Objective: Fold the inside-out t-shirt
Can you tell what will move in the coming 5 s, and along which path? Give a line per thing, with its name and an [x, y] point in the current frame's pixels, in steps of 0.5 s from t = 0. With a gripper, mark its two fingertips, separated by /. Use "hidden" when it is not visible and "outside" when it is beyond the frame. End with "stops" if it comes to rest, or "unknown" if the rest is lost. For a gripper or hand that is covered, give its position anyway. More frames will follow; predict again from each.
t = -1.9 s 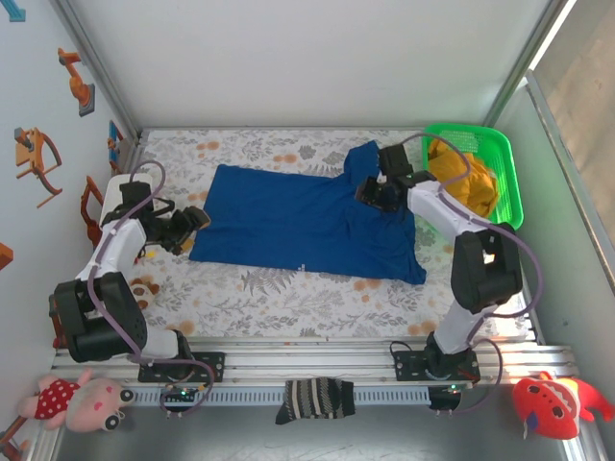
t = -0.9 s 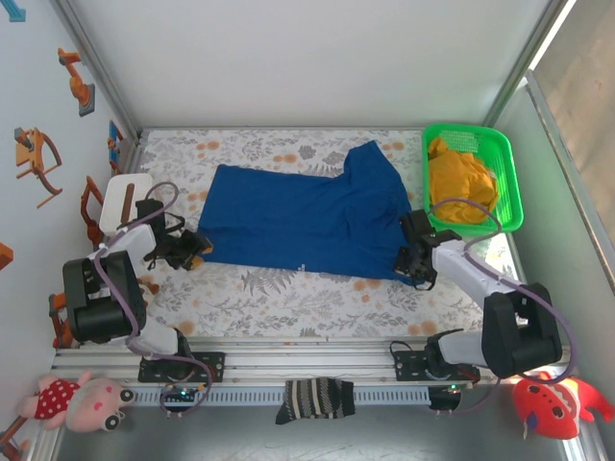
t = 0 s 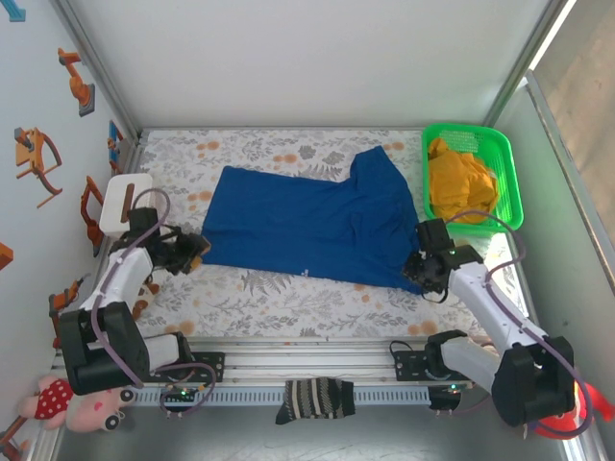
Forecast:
blue t-shirt: [319, 225] [319, 225] [317, 230] [313, 237] stops
robot's left gripper: [200, 258]/[207, 248] [223, 231]/[232, 221] [222, 255]/[232, 245] [196, 249]/[215, 232] [168, 188]/[193, 171] [179, 195]/[199, 175] [188, 206]/[215, 194] [189, 207]/[216, 194] [187, 204]/[214, 192] [192, 196]/[217, 189] [202, 195]/[220, 192]
robot's right gripper: [409, 274]/[419, 279] [390, 247]/[398, 251] [388, 263]/[396, 268] [384, 247]/[393, 253] [372, 163]/[392, 171] [363, 152]/[383, 158] [357, 159]/[375, 163] [353, 155]/[371, 159] [358, 158]/[358, 158] [368, 152]/[368, 152] [366, 153]/[366, 154]

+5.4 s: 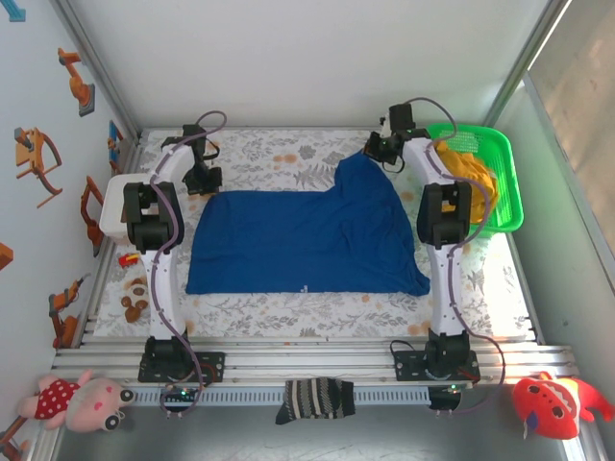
blue t-shirt: [313, 237] [313, 235] [313, 237] [310, 245] [307, 254] stops
robot's left gripper: [215, 193]/[215, 193] [209, 185]/[209, 185] [199, 195]/[199, 195] [201, 204]/[201, 204] [201, 225]/[201, 225] [190, 242]/[202, 235] [187, 214]/[209, 199] [204, 224]/[227, 210] stops
robot's right gripper: [365, 152]/[366, 152] [375, 140]/[375, 140] [386, 153]/[386, 153] [400, 181]/[400, 181] [406, 226]/[406, 226] [408, 259]/[413, 263] [393, 237]/[405, 244] [364, 238]/[378, 241] [363, 244]/[368, 245] [367, 239]/[367, 239] [357, 256]/[357, 256]

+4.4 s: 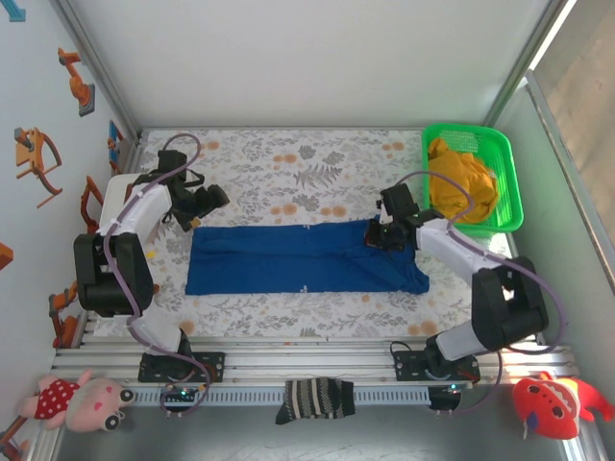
robot's left gripper: [201, 220]/[224, 205] [200, 222]/[223, 207] [200, 221]/[224, 206] [194, 220]/[218, 204] [191, 238]/[217, 223] [188, 234]/[215, 219] [188, 233]/[215, 217] [179, 238]/[208, 221] [178, 241]/[203, 225] [193, 238]/[207, 230] [205, 255]/[205, 255]
robot's right gripper: [368, 241]/[368, 241] [359, 251]/[359, 251] [343, 287]/[354, 288] [357, 240]/[365, 240] [364, 283]/[364, 283] [382, 266]/[382, 266] [382, 280]/[382, 280] [341, 274]/[341, 274] [359, 222]/[366, 223] [373, 234]/[380, 236] [381, 238]/[388, 241]

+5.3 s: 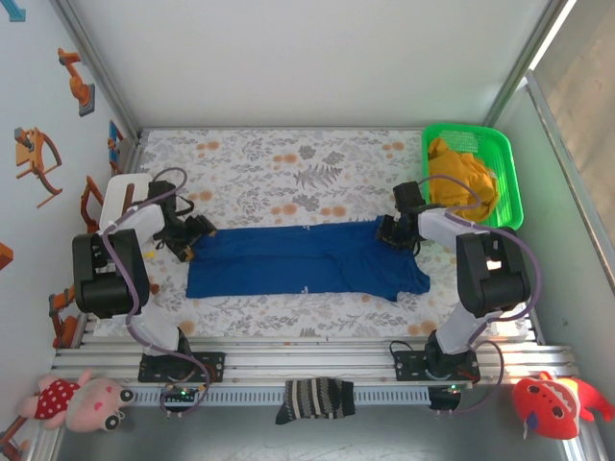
blue t-shirt: [308, 259] [308, 259] [302, 253] [297, 248] [297, 248] [297, 248] [310, 245] [323, 243] [307, 242] [279, 244] [270, 244]
robot's left gripper: [194, 252]/[211, 235] [185, 234]/[202, 222] [201, 231]/[201, 231] [179, 218]/[199, 204] [167, 209]/[193, 190] [173, 219]/[198, 199] [174, 220]/[199, 201] [205, 223]/[231, 207] [222, 234]/[247, 220] [222, 234]/[247, 219] [222, 231]/[246, 215]
robot's right gripper: [381, 238]/[388, 241] [381, 238]/[388, 241] [381, 238]/[387, 241] [377, 217]/[393, 223] [381, 236]/[402, 243] [381, 241]/[401, 249] [373, 248]/[373, 248] [397, 230]/[397, 231] [374, 219]/[375, 219] [296, 216]/[296, 216] [268, 228]/[271, 229]

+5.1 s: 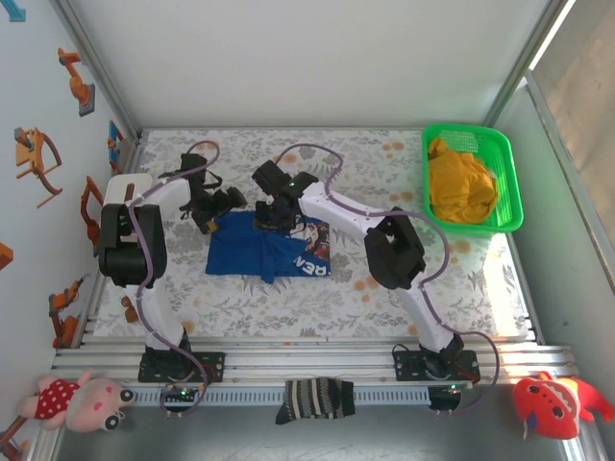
blue t-shirt: [269, 244] [269, 244] [269, 244] [269, 244] [268, 244] [268, 244] [267, 244] [286, 239] [296, 238] stops
robot's left gripper: [219, 225]/[243, 208] [188, 191]/[207, 169] [239, 217]/[268, 209] [263, 225]/[294, 233] [267, 240]/[267, 240] [200, 264]/[219, 259] [221, 247]/[251, 237] [246, 246]/[274, 237] [266, 203]/[293, 201] [248, 195]/[276, 188] [243, 208]/[271, 199]
robot's right gripper: [260, 228]/[267, 229] [217, 216]/[230, 218] [324, 206]/[337, 212] [318, 217]/[331, 223] [314, 217]/[326, 223] [312, 215]/[322, 221] [316, 218]/[316, 218] [340, 232]/[340, 232] [327, 270]/[338, 275] [311, 204]/[325, 204] [306, 203]/[318, 202]

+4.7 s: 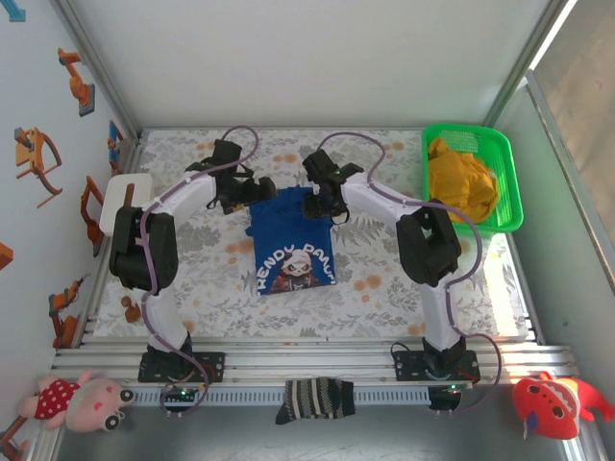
robot's left gripper: [244, 205]/[272, 197] [249, 218]/[276, 209] [255, 228]/[283, 220] [245, 205]/[271, 196] [262, 208]/[273, 204] [247, 204]/[265, 197] [243, 192]/[269, 185] [256, 199]/[281, 194] [267, 200]/[285, 196] [274, 204]/[275, 203] [271, 196]/[271, 196]
robot's right gripper: [310, 214]/[323, 212] [317, 206]/[317, 206] [328, 181]/[330, 182] [335, 185]/[339, 186] [318, 198]/[318, 198] [312, 189]/[321, 192] [321, 177]/[337, 180] [310, 188]/[325, 191] [301, 189]/[313, 193] [313, 197]/[313, 197] [318, 180]/[319, 180]

